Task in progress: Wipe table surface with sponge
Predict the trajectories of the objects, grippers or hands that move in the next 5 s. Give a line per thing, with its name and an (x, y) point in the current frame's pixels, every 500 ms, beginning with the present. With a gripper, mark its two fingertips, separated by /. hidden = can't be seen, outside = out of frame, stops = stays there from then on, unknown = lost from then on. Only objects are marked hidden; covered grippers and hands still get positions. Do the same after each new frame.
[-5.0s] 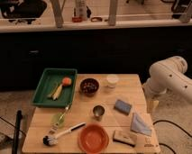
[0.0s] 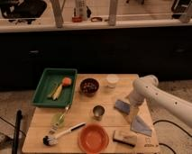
blue-gray sponge: (123, 107) (123, 107) (123, 107) (122, 108) (121, 109) (120, 109) (120, 109) (121, 107) (120, 102) (116, 104) (118, 110)
robot's right gripper: (132, 118)/(126, 100) (132, 118)/(126, 101) (131, 117)/(126, 104) (130, 115)/(127, 107) (129, 111)/(128, 109) (127, 110)/(127, 109) (125, 110)/(124, 109) (127, 108)/(127, 107) (126, 102)/(126, 101) (118, 105)/(117, 104) (124, 110)/(123, 109)

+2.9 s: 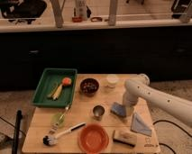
blue-gray sponge: (119, 110) (121, 108) (122, 102) (116, 102) (118, 108) (126, 108) (121, 104) (117, 104) (116, 107) (118, 104) (119, 101)
robot's right gripper: (125, 110)/(124, 109) (126, 109)/(126, 108) (127, 103)/(127, 102) (119, 103)/(119, 102) (121, 110)/(121, 109) (134, 109)/(133, 107) (130, 101)/(129, 100) (120, 104)/(119, 103) (123, 108)/(123, 107) (135, 106)/(134, 104) (129, 100)/(129, 99)

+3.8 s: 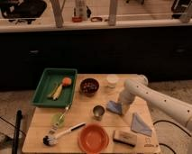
blue-gray sponge: (115, 108) (117, 105) (119, 102) (119, 101) (122, 108) (129, 105) (125, 101) (117, 102) (120, 105) (127, 107) (123, 102)
robot's right gripper: (120, 107)/(119, 106) (132, 107)/(132, 106) (133, 101)/(133, 100) (124, 101)/(123, 100) (126, 108)/(125, 107) (136, 106)/(135, 105) (132, 99)/(132, 98) (121, 102)/(120, 100) (122, 109)/(121, 107) (132, 107)/(131, 106) (128, 102)/(127, 101)

